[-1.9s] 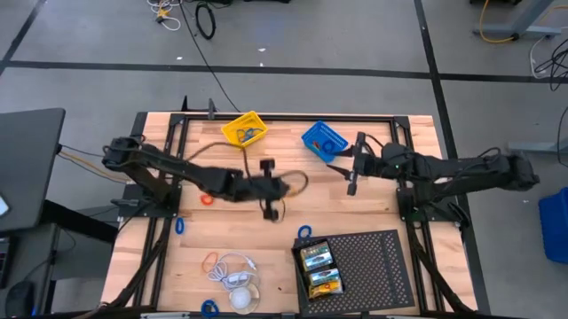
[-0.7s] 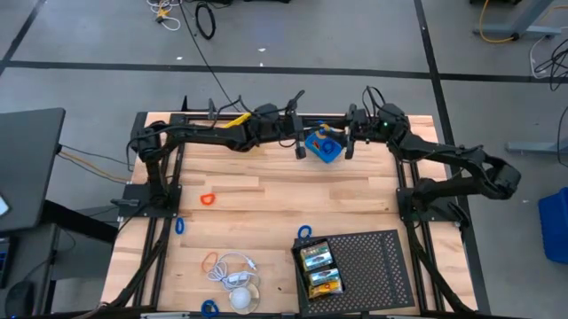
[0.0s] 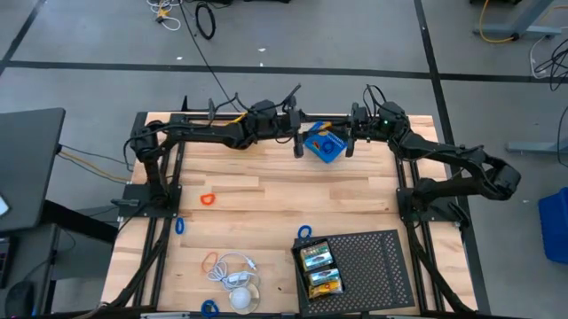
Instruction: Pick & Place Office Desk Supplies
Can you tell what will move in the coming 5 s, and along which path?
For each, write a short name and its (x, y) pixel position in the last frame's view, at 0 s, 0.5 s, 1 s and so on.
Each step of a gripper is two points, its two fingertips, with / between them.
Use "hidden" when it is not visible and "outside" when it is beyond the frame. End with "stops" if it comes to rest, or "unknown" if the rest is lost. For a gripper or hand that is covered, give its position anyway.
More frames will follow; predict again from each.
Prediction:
orange hair tie: (325, 128) (326, 127) (325, 136) (325, 141) (326, 148) stops
robot's left gripper: (322, 120)/(324, 129) (307, 119)/(308, 137) (303, 128)/(303, 145) (297, 134)/(296, 150) (297, 134)/(296, 150) (292, 152)/(290, 167) (287, 202)/(283, 216) (300, 213)/(298, 225) (304, 216)/(302, 228) stops
robot's right gripper: (324, 126)/(324, 125) (326, 123)/(327, 123) (323, 134)/(324, 133) (327, 142)/(327, 141) (326, 142)/(329, 136) (314, 131)/(314, 123) (327, 147)/(328, 137) (327, 158)/(328, 148) stops

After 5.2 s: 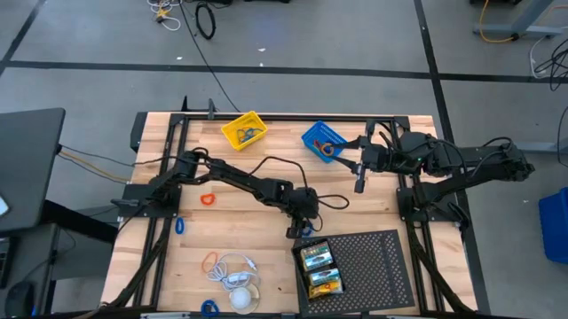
blue hair tie: (305, 230) hidden hidden hidden hidden hidden (311, 125) (316, 124) (321, 123) (322, 125) (325, 131)
robot's left gripper: (309, 214)/(307, 223) (302, 210)/(302, 210) (299, 185)/(299, 186) (297, 167)/(297, 168) (292, 143)/(292, 144) (308, 131)/(308, 131) (318, 120)/(318, 121) (319, 120)/(319, 120) (320, 120)/(320, 120) (317, 119)/(318, 124) (294, 110)/(294, 121)
robot's right gripper: (328, 156)/(330, 146) (328, 156)/(330, 146) (328, 157)/(330, 147) (329, 161)/(330, 151) (331, 145)/(335, 134) (331, 139)/(334, 126) (330, 132)/(333, 122) (322, 132)/(324, 122) (316, 129)/(318, 121) (317, 126)/(317, 125) (322, 132)/(322, 131)

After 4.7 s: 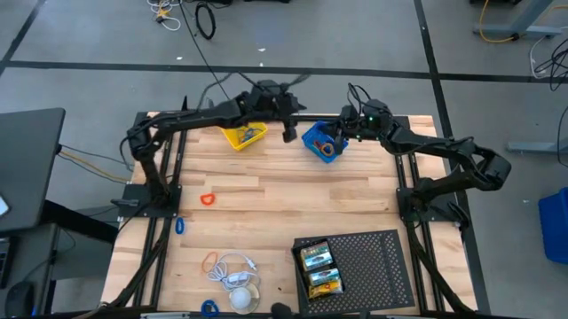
blue hair tie: (321, 127) (328, 135) (333, 139) hidden hidden hidden (329, 147) stops
robot's left gripper: (307, 109)/(309, 117) (284, 117)/(283, 127) (258, 125)/(258, 135) (251, 132)/(252, 142) (251, 138)/(252, 148) (245, 159)/(247, 168) (226, 186)/(229, 194) (213, 204)/(218, 211) (210, 204)/(216, 211) (214, 199)/(218, 204) (207, 197)/(214, 208)
robot's right gripper: (317, 127)/(318, 126) (325, 134)/(325, 133) (326, 144)/(327, 143) (323, 143)/(324, 139) (319, 142)/(322, 134) (296, 139)/(296, 128) (308, 146)/(308, 133) (323, 148)/(324, 135) (322, 151)/(324, 138) stops

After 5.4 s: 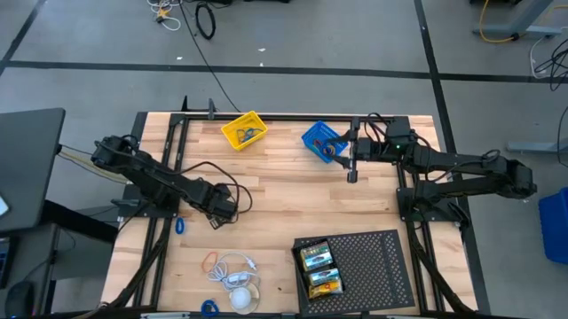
red hair tie: hidden hidden hidden (290, 155) (305, 150) (313, 150) (311, 147) (318, 142) (330, 141) (328, 145) (329, 146)
robot's left gripper: (209, 201)/(213, 208) (218, 200)/(218, 200) (259, 180)/(259, 180) (289, 155)/(289, 155) (301, 153)/(301, 153) (313, 153)/(313, 153) (309, 151)/(309, 151) (302, 138)/(302, 138) (291, 133)/(291, 133) (287, 138)/(287, 138) (280, 138)/(280, 138)
robot's right gripper: (322, 154)/(323, 141) (322, 156)/(322, 143) (323, 158)/(323, 147) (316, 153)/(315, 142) (312, 150)/(311, 138) (313, 153)/(311, 143) (312, 148)/(312, 148) (318, 139)/(318, 139) (332, 137)/(332, 137) (330, 140)/(332, 136) (320, 141)/(324, 131)

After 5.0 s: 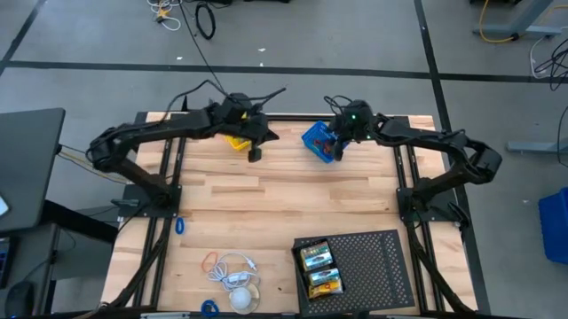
thin orange rubber band: (209, 262) (209, 262) (209, 262) (209, 262) hidden hidden hidden (272, 181) hidden hidden hidden
robot's left gripper: (280, 138)/(280, 138) (250, 171)/(250, 171) (223, 206)/(223, 207) (218, 248)/(218, 249) (214, 255)/(214, 261) (218, 249)/(218, 249) (240, 202)/(240, 202) (272, 167)/(272, 167) (253, 123)/(253, 123) (245, 128)/(245, 128) (247, 124)/(250, 129)
robot's right gripper: (320, 141)/(324, 131) (304, 160)/(300, 146) (311, 167)/(310, 152) (311, 174)/(312, 159) (312, 175)/(312, 161) (313, 176)/(313, 162) (314, 182)/(313, 168) (326, 175)/(323, 161) stops

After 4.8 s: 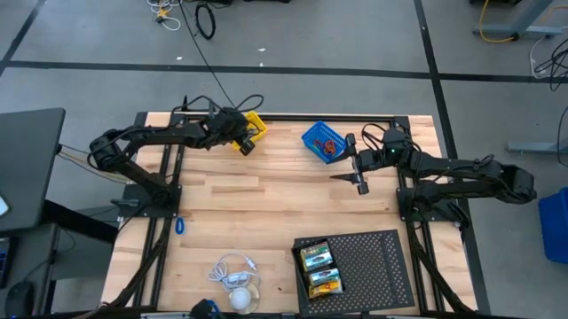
blue hair tie: (179, 225) (179, 225) (179, 225) (179, 225) (179, 225) hidden hidden hidden hidden (223, 218) (267, 168)
robot's left gripper: (247, 128)/(248, 131) (249, 124)/(254, 131) (238, 160)/(243, 168) (209, 207)/(216, 214) (185, 226)/(195, 232) (182, 234)/(192, 240) (185, 230)/(195, 236) (175, 226)/(185, 232) (179, 229)/(184, 232) (219, 217)/(220, 217) (265, 175)/(265, 176)

